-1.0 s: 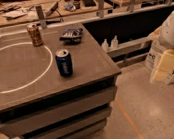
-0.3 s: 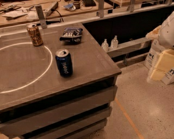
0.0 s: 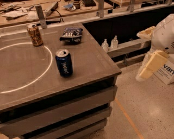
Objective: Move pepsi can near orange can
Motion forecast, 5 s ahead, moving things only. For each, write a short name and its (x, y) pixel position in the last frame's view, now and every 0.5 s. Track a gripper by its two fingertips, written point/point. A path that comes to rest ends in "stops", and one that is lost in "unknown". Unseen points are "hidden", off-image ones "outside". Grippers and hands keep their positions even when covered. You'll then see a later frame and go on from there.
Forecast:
blue pepsi can: (64, 63) (64, 63) (64, 63) (64, 63) (64, 63) (64, 63) (64, 63) (64, 62) (65, 58) (69, 44) (66, 39)
robot gripper: (138, 79)/(138, 34) (122, 76)/(124, 34) (110, 77)/(114, 38) (100, 78)/(106, 40) (89, 78)/(95, 43) (77, 78)/(83, 46) (67, 77)/(73, 48) (63, 70)/(68, 53) (63, 64)/(67, 50) (66, 49)/(70, 38) (63, 44)/(67, 34)

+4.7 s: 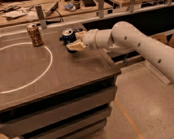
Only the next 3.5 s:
blue pepsi can: (70, 41) (64, 39) (59, 35) (56, 33) (52, 33) (47, 35) (46, 36) (46, 36)
robot gripper: (67, 46)/(71, 35) (60, 43)/(64, 33) (56, 38)/(60, 30) (52, 36)/(57, 29) (48, 36)/(52, 30) (43, 37)/(48, 31) (43, 39)/(47, 32) (43, 41)/(47, 32)

